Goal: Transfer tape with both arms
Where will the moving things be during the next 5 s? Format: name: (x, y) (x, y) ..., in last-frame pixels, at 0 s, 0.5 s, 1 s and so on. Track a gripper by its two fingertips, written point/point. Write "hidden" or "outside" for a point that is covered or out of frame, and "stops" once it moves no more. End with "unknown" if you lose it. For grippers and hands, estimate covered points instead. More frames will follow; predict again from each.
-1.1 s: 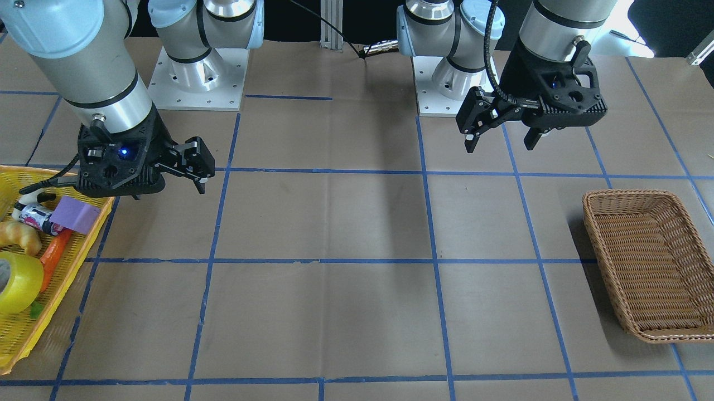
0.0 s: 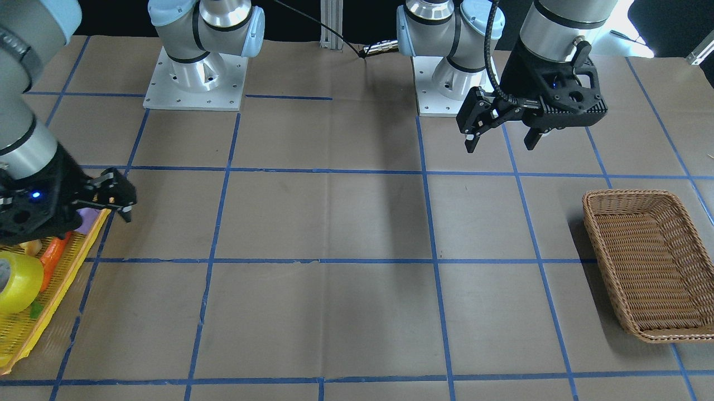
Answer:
yellow tape roll: (12, 283) (12, 283) (12, 283) (16, 280) (24, 270) (28, 256) (114, 243) (267, 239) (324, 239) (332, 241) (339, 244)
robot's left gripper: (525, 147)/(471, 149) (525, 147)/(471, 149) (525, 147)/(471, 150) (525, 147)/(471, 149) (525, 147)/(471, 149) (526, 147)/(472, 149) (527, 147)/(473, 149) (528, 147)/(474, 149) (538, 158)/(486, 160) (495, 183)/(453, 193) (399, 217)/(363, 232)
robot's right gripper: (128, 221)/(69, 236) (31, 268)/outside (28, 274)/outside (52, 260)/(21, 272) (35, 257)/(26, 261) (28, 245)/(17, 248) (160, 221)/(148, 224) (310, 214)/(300, 217) (364, 220)/(338, 225) (301, 223)/(250, 232) (233, 214)/(176, 220)

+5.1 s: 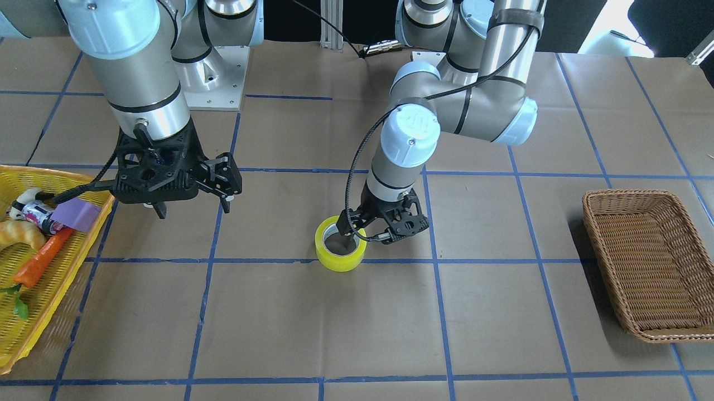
yellow tape roll: (340, 244) (362, 243) (384, 242) (462, 237) (599, 229) (617, 242) (635, 256) (649, 266) stops
robot's left gripper: (389, 220)/(353, 234) (371, 227)/(345, 234) (371, 233)/(362, 236) (480, 224)/(471, 225) (626, 231)/(616, 230) (683, 253)/(673, 251) (696, 256)/(667, 250) (685, 229)/(642, 223) (565, 181)/(516, 181) (494, 154)/(442, 151) (493, 155)/(440, 152)
robot's right gripper: (228, 212)/(171, 217) (215, 204)/(157, 210) (212, 186)/(156, 191) (195, 171)/(139, 174) (207, 164)/(150, 168) (212, 165)/(156, 168) stops

